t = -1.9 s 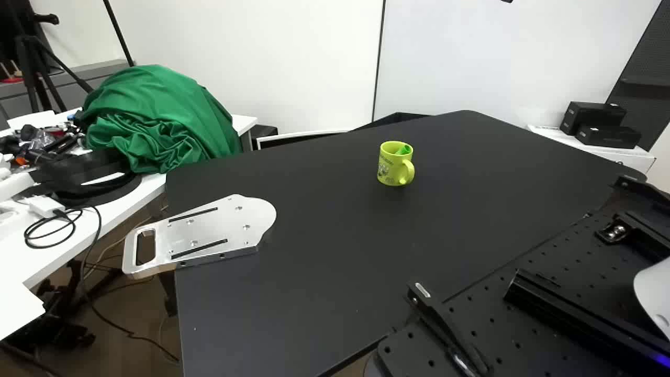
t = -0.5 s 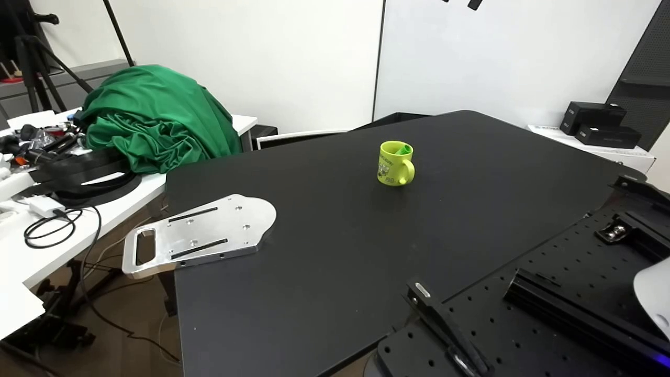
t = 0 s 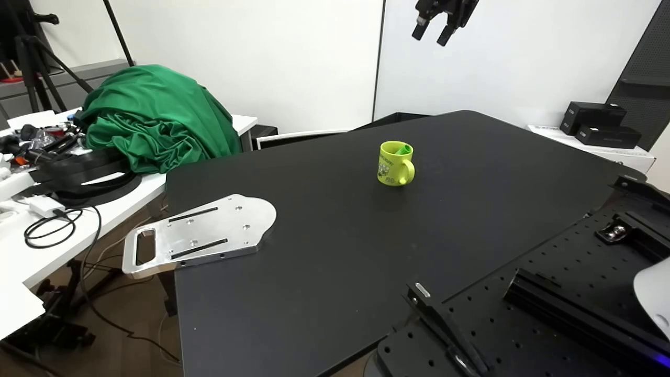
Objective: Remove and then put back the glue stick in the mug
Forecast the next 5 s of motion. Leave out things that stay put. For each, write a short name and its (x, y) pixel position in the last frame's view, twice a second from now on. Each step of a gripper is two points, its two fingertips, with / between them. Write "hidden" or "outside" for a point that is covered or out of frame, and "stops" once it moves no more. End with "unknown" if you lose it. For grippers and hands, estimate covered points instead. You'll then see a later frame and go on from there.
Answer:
gripper: (440, 44)/(417, 39) (421, 75)/(401, 73) (415, 101)/(397, 100) (418, 119)/(401, 118) (418, 119)/(401, 117) (417, 120)/(400, 119) (408, 130)/(392, 131) (398, 137)/(382, 139) (398, 142)/(383, 144) stops

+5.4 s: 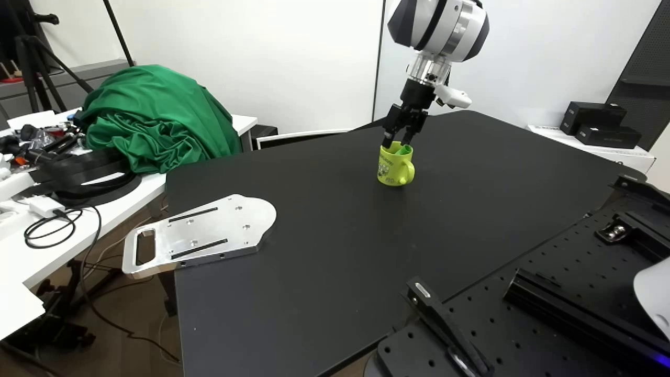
green and white glue stick: (397, 163) (397, 163) (396, 163) (397, 163) (396, 146) (397, 146) (394, 162) (392, 162) (392, 162) stops
gripper: (404, 146)/(387, 147) (403, 147)/(388, 147) (400, 151)/(394, 151) (408, 151)/(402, 150) (405, 138)/(399, 137) (401, 112)/(395, 110) (404, 97)/(397, 95) (414, 107)/(398, 103) (407, 116)/(390, 118) (391, 123)/(376, 133) (398, 128)/(382, 141)

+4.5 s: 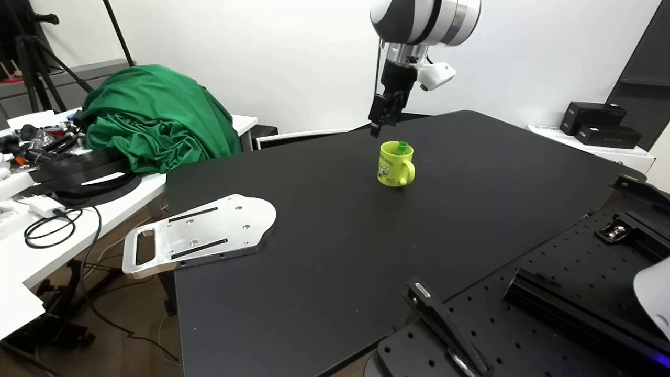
green and white glue stick: (397, 162) (398, 162) (398, 162) (398, 162) (398, 162) (400, 158) (403, 139) (409, 115) (432, 103) (440, 119) (435, 129)
gripper: (391, 124)/(375, 134) (398, 128)/(383, 141) (407, 131)/(391, 143) (412, 136)/(396, 148) (410, 143)/(399, 151) (408, 146)/(403, 149) (408, 128)/(402, 131) (413, 95)/(407, 98) (440, 87)/(434, 88) (468, 110)/(462, 112) (444, 120)/(438, 121)

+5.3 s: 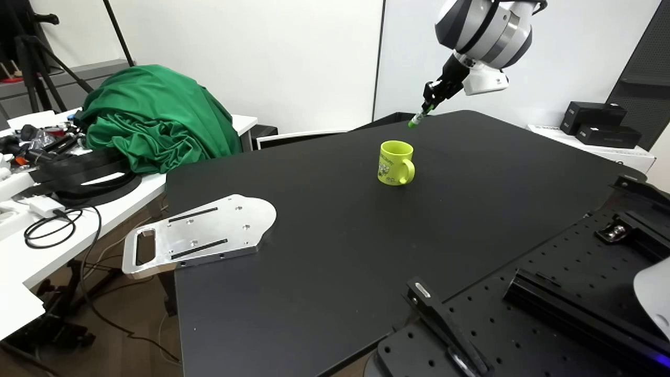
green and white glue stick: (422, 115) (418, 136) (421, 142) (420, 145) (420, 147) (416, 147) (411, 148) (407, 149) hidden (389, 152) hidden
gripper: (432, 107)/(426, 108) (431, 129)/(425, 131) (433, 145)/(427, 146) (433, 152)/(427, 152) (433, 134)/(416, 135) (442, 120)/(421, 120) (447, 111)/(425, 112) (434, 120)/(413, 121) (415, 134)/(395, 137) (404, 144)/(384, 148) (401, 148)/(386, 151)

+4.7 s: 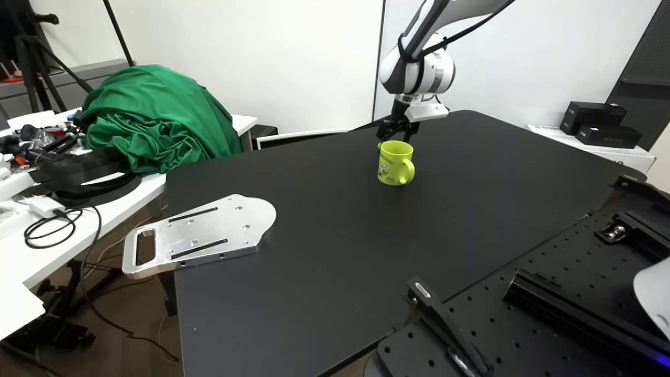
green and white glue stick: (389, 152) hidden hidden (401, 126) (414, 119) (429, 110) (426, 106) (417, 110) (416, 120) (414, 131) (408, 147)
gripper: (404, 144)/(384, 149) (400, 148)/(388, 150) (397, 147)/(391, 149) (396, 131)/(390, 132) (407, 119)/(400, 119) (425, 121)/(418, 119) (420, 117)/(412, 113) (409, 124)/(401, 120) (410, 135)/(401, 131) (410, 145)/(401, 141) (409, 152)/(400, 149)

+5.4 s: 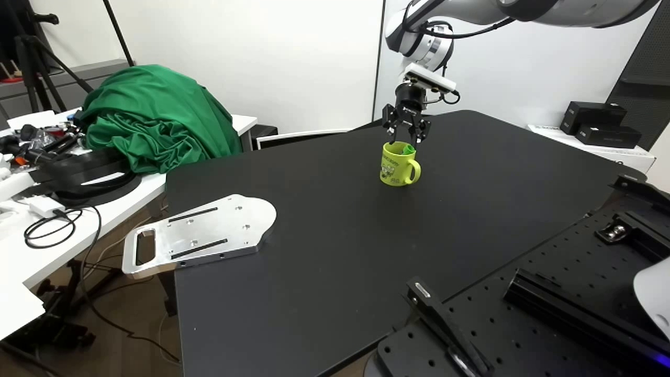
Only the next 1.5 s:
gripper: (412, 151)/(394, 144) (410, 135)/(382, 122) (401, 102)/(377, 91) (394, 80)/(374, 76)

